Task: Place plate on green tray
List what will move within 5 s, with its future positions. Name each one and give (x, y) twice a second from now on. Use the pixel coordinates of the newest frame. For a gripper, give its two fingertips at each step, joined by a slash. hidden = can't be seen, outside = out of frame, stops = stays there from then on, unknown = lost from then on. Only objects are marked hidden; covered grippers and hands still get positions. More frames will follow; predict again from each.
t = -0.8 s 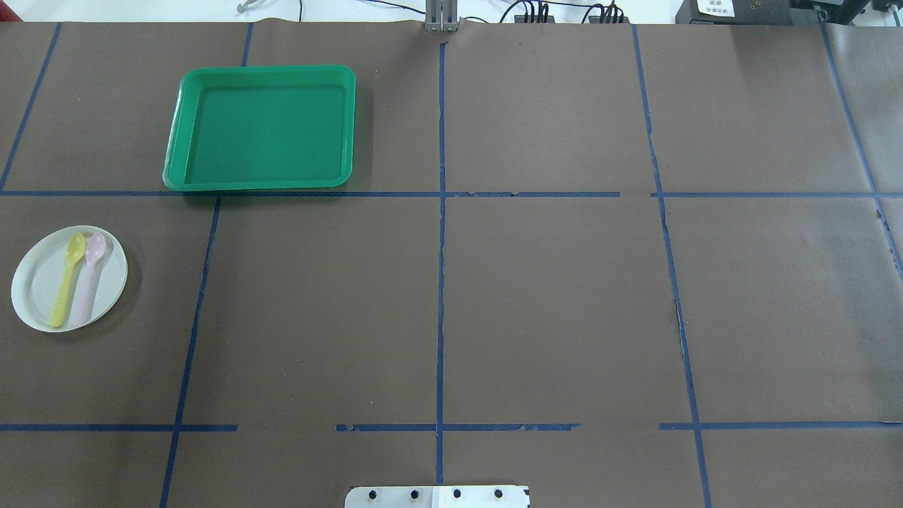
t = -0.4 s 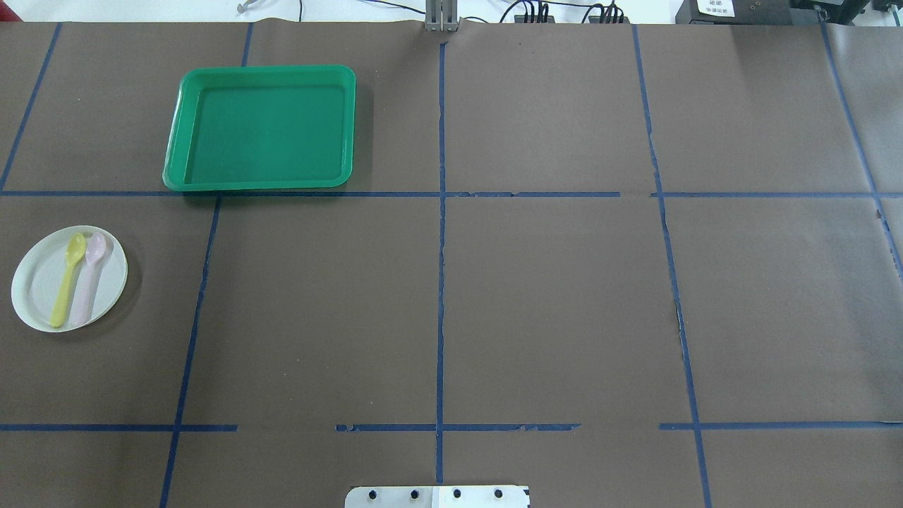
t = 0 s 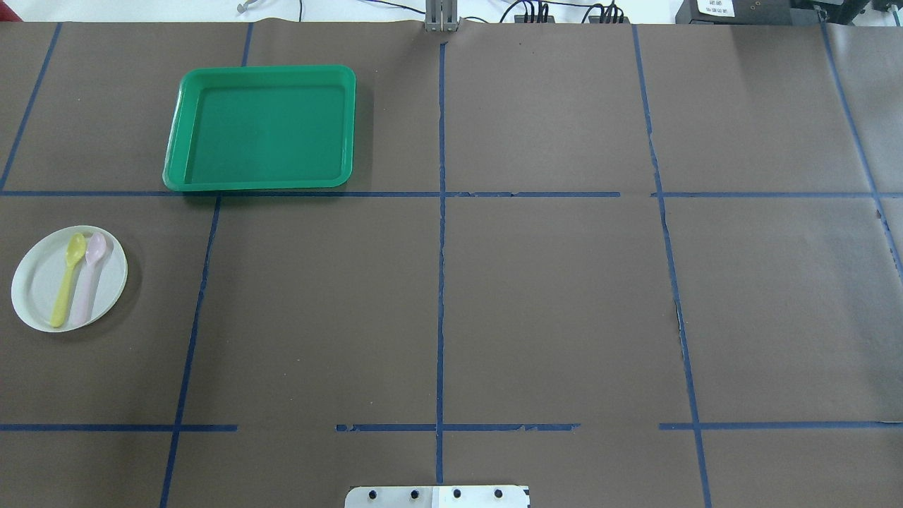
white plate: (69, 278) (69, 278) (69, 278) (69, 278) (69, 278) (75, 280) (87, 284) (107, 260) (200, 144) (253, 125) (270, 131)
yellow plastic spoon: (68, 278) (68, 278) (68, 278) (68, 278) (68, 278) (74, 279) (85, 283) (104, 259) (194, 144) (248, 125) (265, 131)
pink plastic spoon: (89, 275) (89, 275) (89, 275) (89, 275) (89, 275) (96, 276) (109, 281) (129, 256) (220, 140) (271, 120) (287, 126)
black robot gripper: outside outside outside (32, 266)/(19, 272) (36, 271)/(27, 276) (35, 275)/(31, 280) (41, 278)/(38, 283) (60, 256)/(57, 262) (152, 144)/(148, 149) (207, 123)/(203, 128) (223, 113)/(201, 123)

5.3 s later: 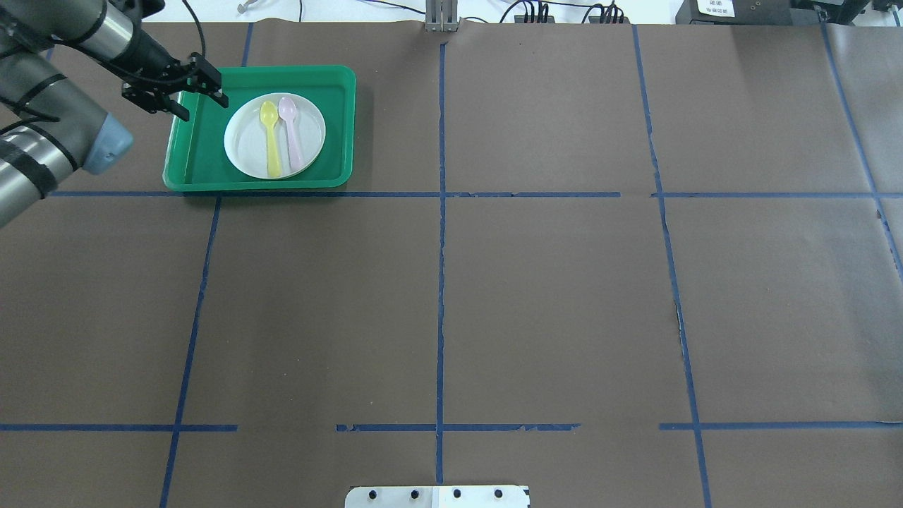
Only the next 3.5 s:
black robot gripper: (227, 103)/(188, 117) (172, 103)/(126, 121) outside outside outside outside outside outside

